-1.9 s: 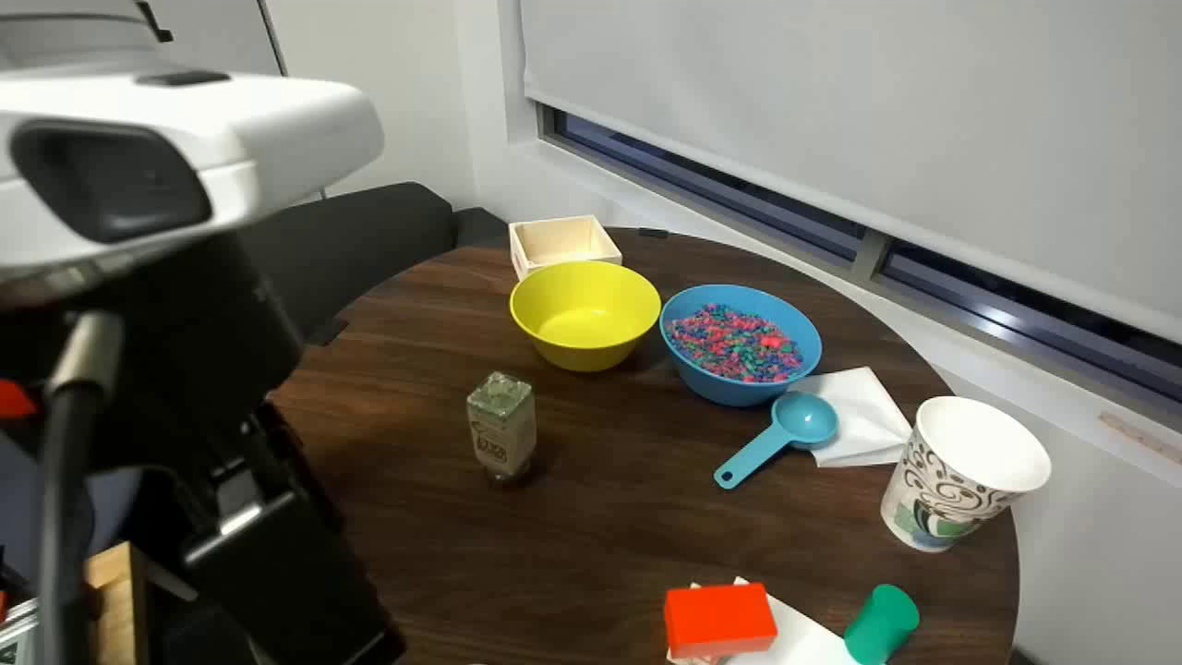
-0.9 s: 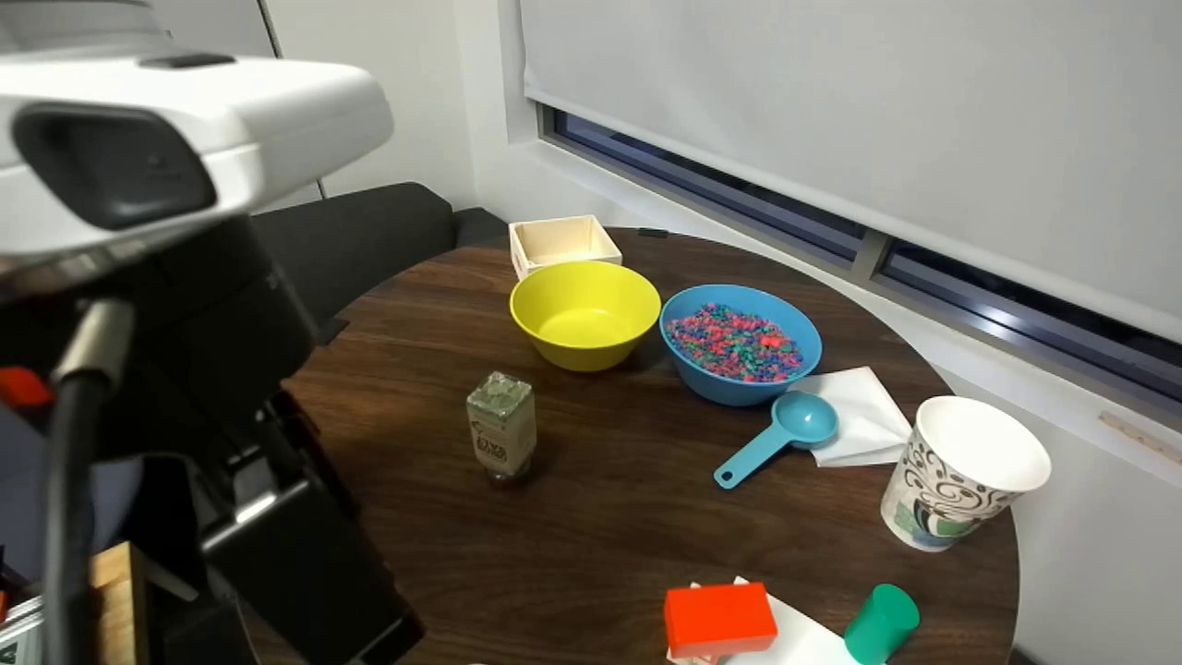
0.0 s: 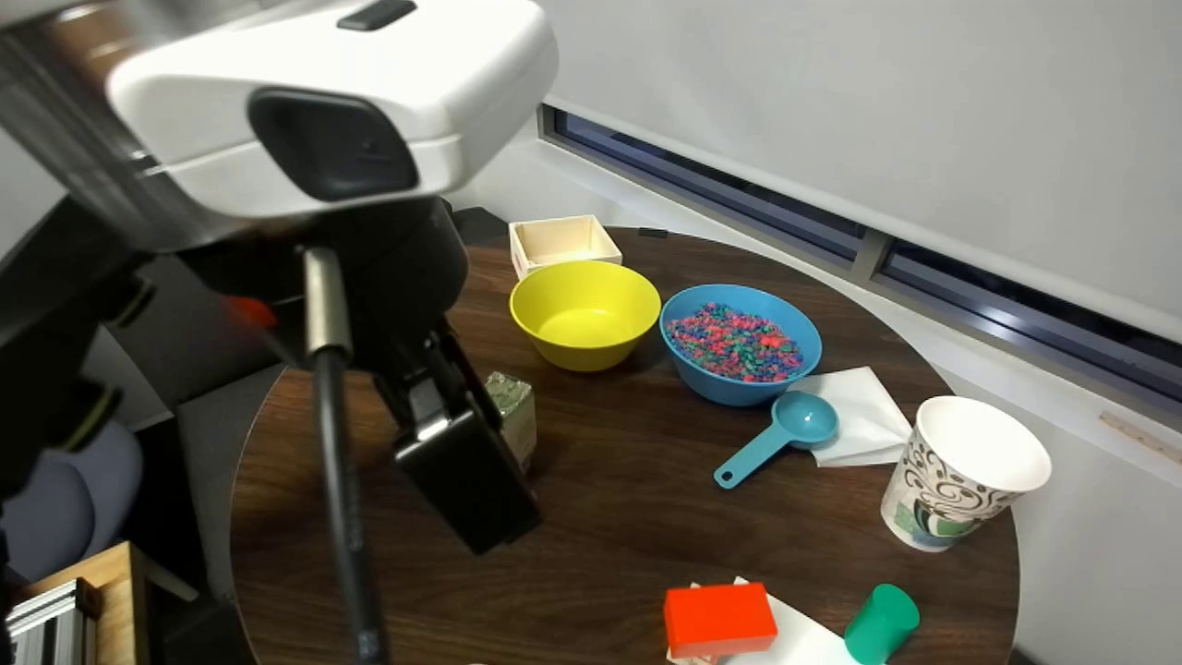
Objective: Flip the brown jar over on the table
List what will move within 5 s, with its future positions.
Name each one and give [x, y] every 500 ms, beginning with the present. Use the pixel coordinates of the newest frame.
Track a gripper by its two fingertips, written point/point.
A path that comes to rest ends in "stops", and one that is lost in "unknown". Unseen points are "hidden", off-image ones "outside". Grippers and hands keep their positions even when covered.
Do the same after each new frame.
gripper: [526, 525]/[471, 413] [526, 525]/[471, 413] [526, 525]/[471, 413] [510, 510]/[480, 398] [502, 476]/[512, 363] [480, 522]/[516, 406] [496, 544]/[540, 434] [521, 524]/[564, 426] [504, 490]/[550, 405] [491, 481]/[535, 401] [497, 459]/[523, 414]

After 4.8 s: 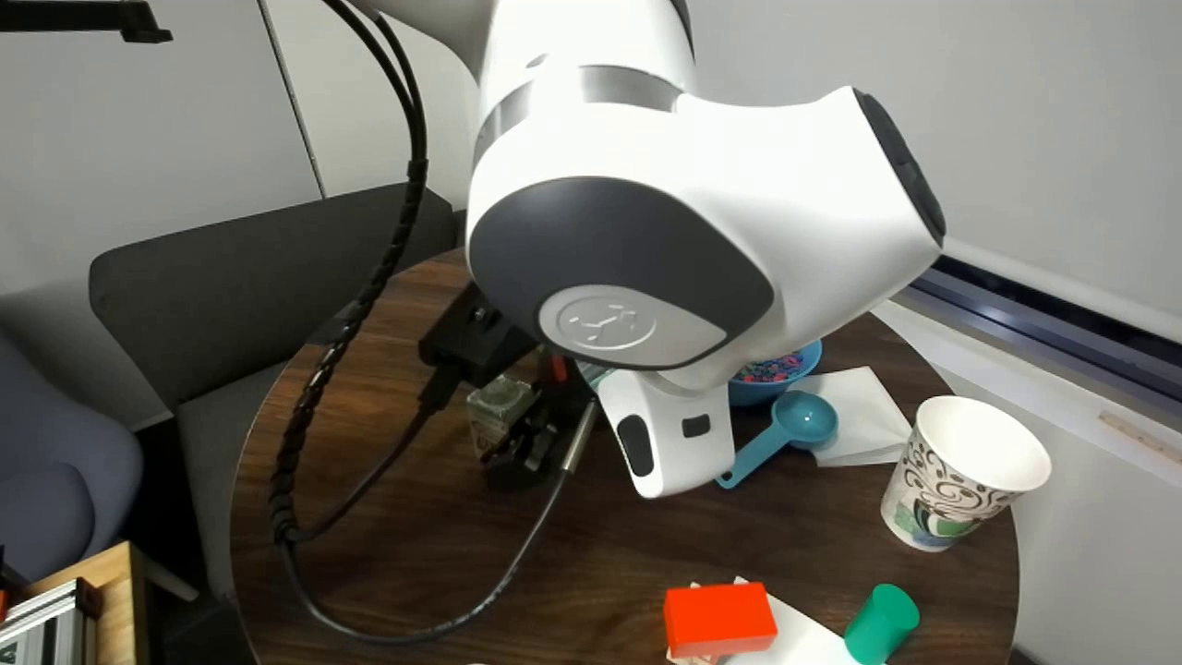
spice jar with brown lid: [502, 430] [492, 419] [481, 407] [471, 400] [472, 409] [500, 409] [502, 421] [500, 425] [499, 428] stops
gripper: [492, 469]/[528, 404] [499, 455]/[521, 416] [488, 442]/[508, 405] [473, 422]/[490, 391] [470, 426]/[488, 400] [502, 419]/[521, 390] [498, 433]/[519, 404] [494, 440]/[517, 411] stops

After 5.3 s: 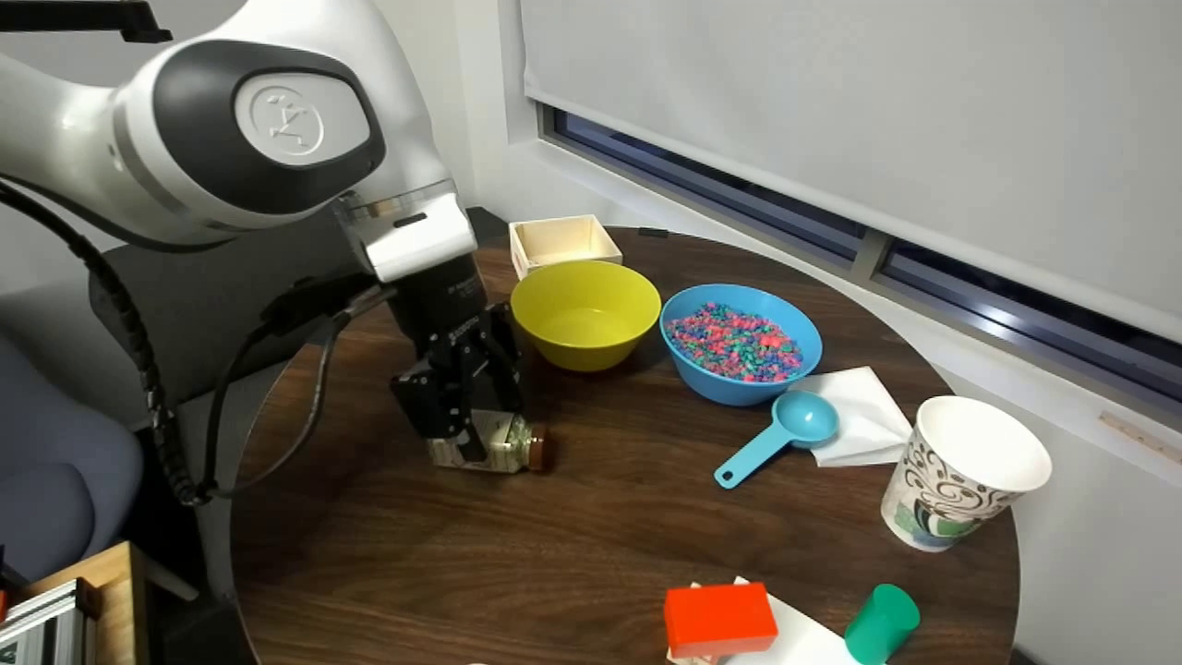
gripper: [482, 457]/[516, 411] [489, 450]/[530, 388] [512, 444]/[544, 371] [506, 453]/[540, 376] [480, 468]/[510, 381] [462, 512]/[492, 417] [510, 515]/[528, 423] [520, 494]/[535, 407] [506, 493]/[520, 418] [510, 478]/[517, 435] [516, 456]/[523, 416]

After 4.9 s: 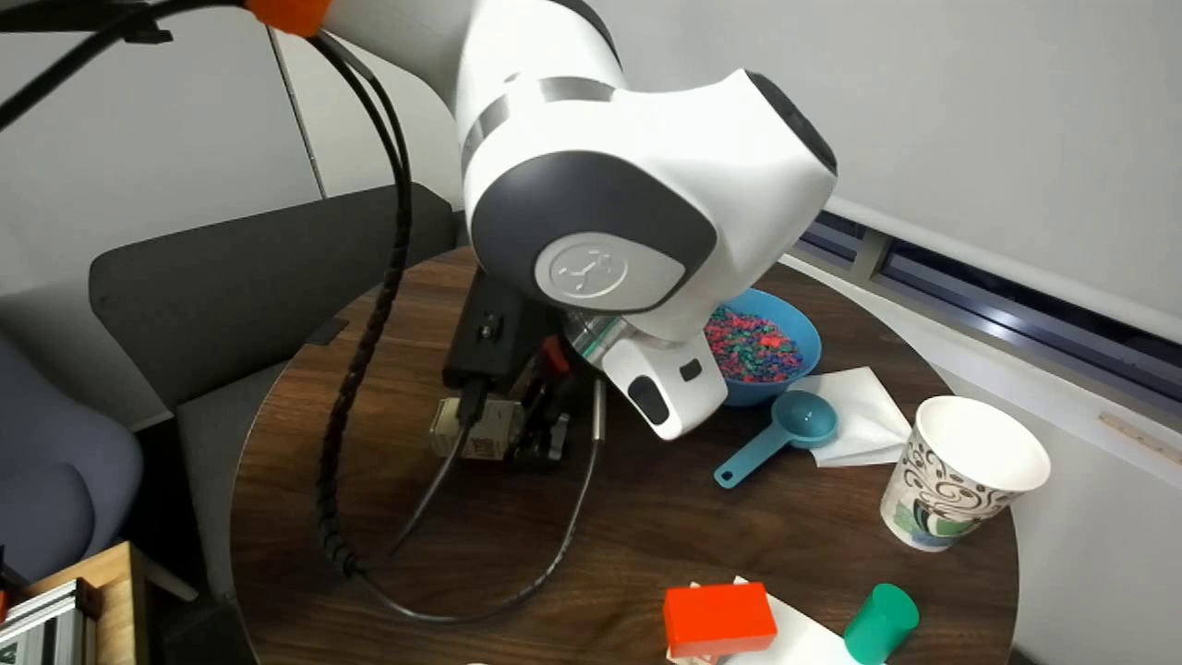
spice jar with brown lid: [489, 429] [504, 389] [526, 381] [540, 388] [548, 398] [552, 417] [550, 427] [546, 435] stops
gripper: [514, 463]/[521, 422] [533, 413]/[538, 378] [551, 394]/[557, 362] [560, 396]/[571, 366] [560, 401]/[578, 370] [561, 421]/[584, 388] [552, 437]/[578, 404] [553, 443]/[579, 411] [541, 437]/[585, 385] [551, 405]/[602, 342] [546, 354]/[599, 284]

